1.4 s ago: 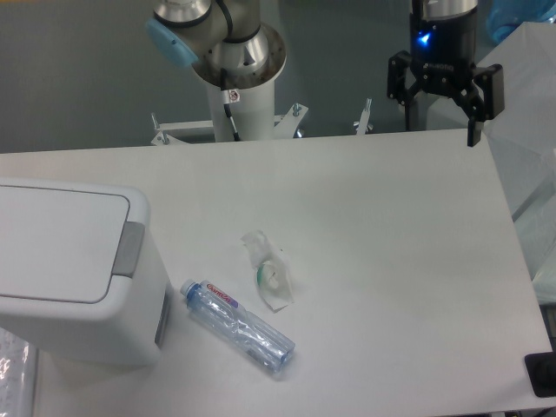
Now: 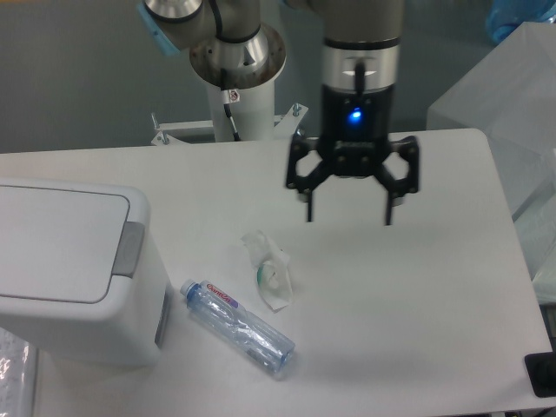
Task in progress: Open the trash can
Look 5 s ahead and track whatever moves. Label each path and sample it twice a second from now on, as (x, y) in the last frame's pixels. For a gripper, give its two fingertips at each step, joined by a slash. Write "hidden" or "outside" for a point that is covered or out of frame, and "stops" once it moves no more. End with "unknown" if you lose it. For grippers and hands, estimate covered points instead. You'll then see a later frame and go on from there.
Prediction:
gripper: (390, 220)/(317, 217) (286, 246)/(214, 242) (230, 262)/(158, 261) (210, 272)/(138, 271) (207, 266)/(137, 264) (206, 264)/(138, 263) (206, 263)/(138, 262) (207, 266)/(139, 264) (207, 266)/(139, 264) (207, 266)/(139, 264) (213, 265)/(141, 262)

